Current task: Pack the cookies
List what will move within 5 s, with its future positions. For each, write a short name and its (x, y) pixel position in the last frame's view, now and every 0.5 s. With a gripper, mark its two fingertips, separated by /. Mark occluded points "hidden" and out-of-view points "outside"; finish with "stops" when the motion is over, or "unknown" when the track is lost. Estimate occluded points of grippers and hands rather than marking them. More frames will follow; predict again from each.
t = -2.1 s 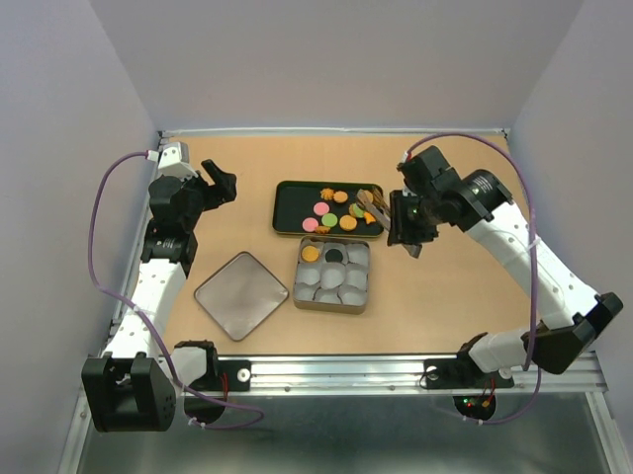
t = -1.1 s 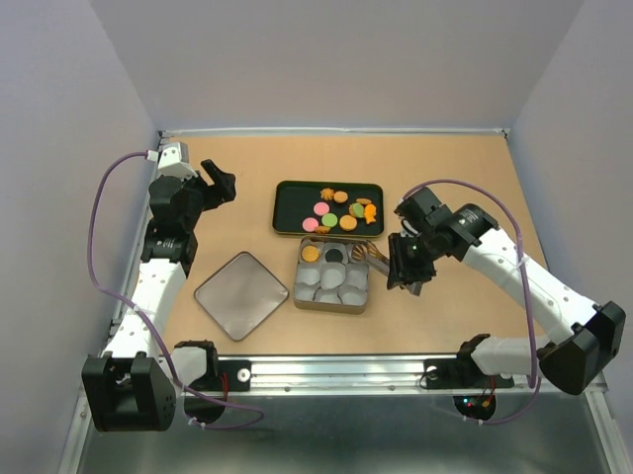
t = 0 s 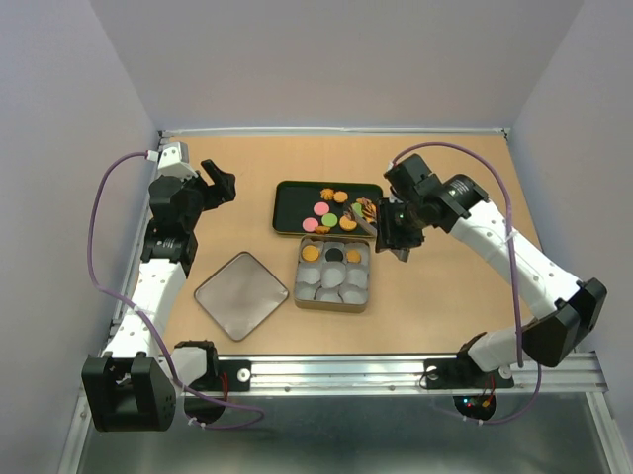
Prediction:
metal tongs: (377, 230) (373, 226) (373, 224) (370, 228) (372, 231) (374, 230) (376, 229) (373, 205) (364, 285) (366, 298) (357, 305)
round green cookie: (357, 210) (357, 210) (357, 210) (357, 209) (359, 206) (361, 204) (364, 201) (356, 171) (336, 252) (341, 263) (333, 272)
robot's right gripper: (378, 249)/(391, 248) (374, 243)/(384, 241) (377, 240)/(387, 238) (374, 244)/(384, 242) (377, 252)/(390, 250) (375, 252)/(385, 251) (379, 249)/(385, 249) (371, 235)/(378, 234) (367, 314)/(373, 313) (371, 329)/(377, 328) (359, 332)/(365, 331)

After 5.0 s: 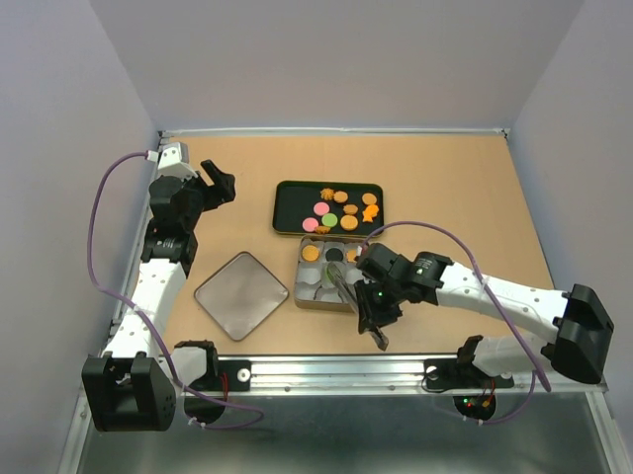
metal tongs: (357, 305) (356, 297) (356, 284) (359, 242) (359, 214) (354, 214) (354, 214) (353, 214) (347, 221) (339, 232) (336, 272)
round orange cookie: (340, 197) (340, 197) (340, 197) (340, 197) (340, 197) (340, 197) (340, 197) (339, 196) (329, 202) (314, 212) (309, 256)
robot's right gripper: (359, 332)/(365, 331) (359, 331)/(367, 330) (362, 305)/(374, 301) (368, 253)/(383, 249) (362, 229)/(374, 227) (355, 228)/(367, 226) (357, 227)/(369, 224) (357, 230)/(368, 228) (357, 228)/(367, 225) (349, 235)/(359, 232) (343, 296)/(352, 292)

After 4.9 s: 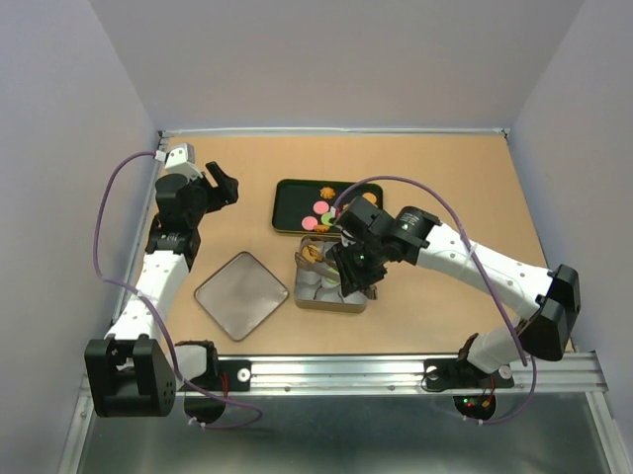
metal tongs: (335, 271) (337, 278) (337, 281) (337, 263) (340, 221) (338, 210) (340, 210) (339, 215) (342, 215) (341, 211) (363, 191)
round orange cookie: (309, 255) (310, 263) (309, 269) stops
flower-shaped orange cookie: (327, 193) (327, 193) (327, 193) (327, 193) (327, 193) (327, 193) (327, 191) (326, 191) (330, 190) (330, 189) (345, 172)
robot's right gripper: (343, 295)/(352, 291) (346, 304)/(355, 300) (343, 304)/(355, 299) (338, 285)/(351, 280) (341, 235)/(353, 233) (337, 223)/(349, 220) (342, 225)/(354, 222) (340, 232)/(351, 230) (343, 236)/(353, 235) (342, 227)/(351, 226) (365, 212)/(375, 211)

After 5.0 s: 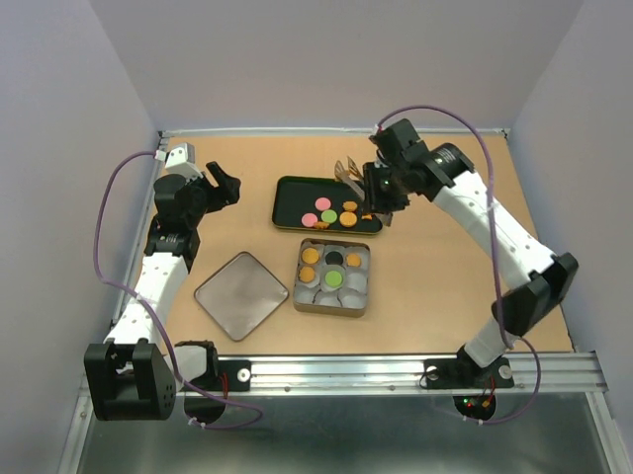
metal tongs: (363, 191) (385, 253) (392, 280) (378, 236) (365, 207) (361, 207) (363, 218) (364, 221) (364, 221) (353, 228) (342, 264)
flower-shaped orange cookie: (345, 172) (354, 237) (355, 276) stops
oval orange cookie: (350, 206) (350, 206) (350, 206) (350, 206) (350, 206) (350, 206) (350, 206) (351, 205) (352, 207) (336, 209) (321, 247)
robot's left gripper: (213, 186)/(238, 180) (210, 186)/(235, 180) (208, 187)/(233, 180) (208, 187)/(233, 180) (210, 187)/(235, 181) (212, 187)/(237, 181) (212, 187)/(237, 181) (212, 187)/(237, 181) (212, 187)/(237, 181) (205, 163)/(231, 156) (205, 152)/(230, 145)
robot's right gripper: (365, 212)/(375, 211) (389, 275)/(397, 275) (394, 302)/(401, 301) (381, 257)/(388, 257) (360, 222)/(371, 221) (361, 222)/(374, 221) (362, 232)/(377, 231) (361, 237)/(373, 236) (362, 235)/(372, 235) (362, 230)/(371, 229) (354, 298)/(362, 295)

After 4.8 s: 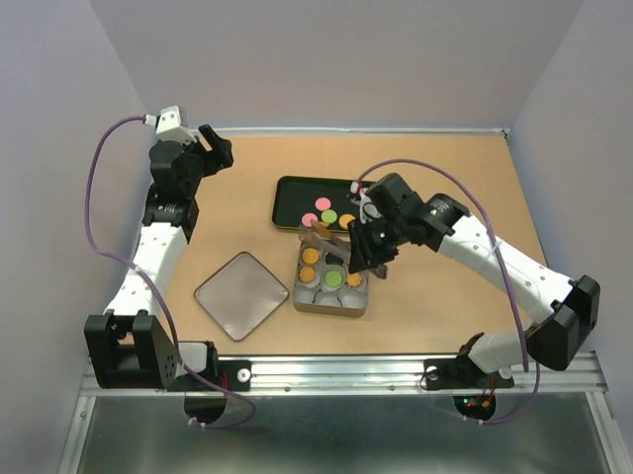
metal tongs: (342, 249) (343, 287) (341, 303) (339, 302) (338, 297) (330, 280) (323, 263) (338, 230) (338, 222) (340, 219) (343, 217)
oval orange cookie: (320, 230) (321, 272) (319, 289) (315, 289) (307, 292) stops
robot's left gripper: (203, 148)/(229, 141) (206, 160)/(232, 153) (206, 159)/(232, 153) (205, 158)/(231, 152) (206, 158)/(232, 152) stops
robot's right gripper: (349, 271)/(358, 268) (356, 312)/(364, 309) (351, 327)/(359, 323) (349, 325)/(358, 320) (346, 319)/(358, 314) (338, 306)/(351, 300) (331, 286)/(345, 279) (343, 242)/(357, 239) (338, 240)/(351, 238) (339, 236)/(352, 233) (343, 233)/(355, 231)

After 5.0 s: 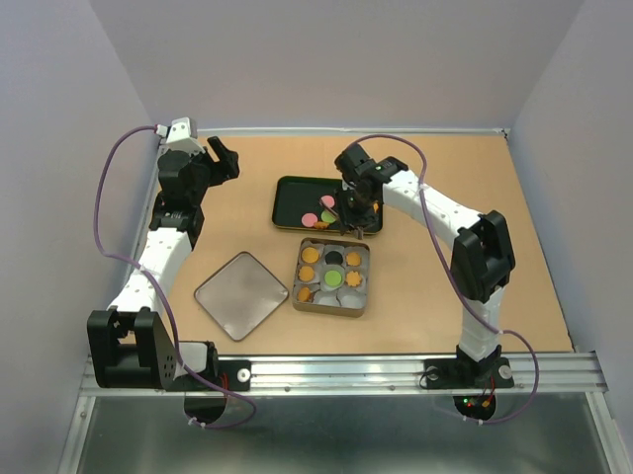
metal tongs: (343, 217) (343, 217) (344, 205) (354, 235) (363, 284) (367, 306) (365, 311) (363, 311) (354, 287) (344, 252) (345, 234)
round pink cookie: (327, 201) (326, 202) (324, 187) (326, 216) (332, 268) (333, 291) (331, 296) (328, 299) stops
robot's right gripper: (343, 233)/(355, 231) (341, 235)/(351, 234) (340, 223)/(350, 222) (360, 253)/(369, 252) (367, 317)/(376, 314) (377, 328)/(386, 325) (373, 337)/(382, 333) (372, 337)/(384, 332) (362, 311)/(373, 306) (348, 271)/(361, 266) (353, 242)/(365, 238)

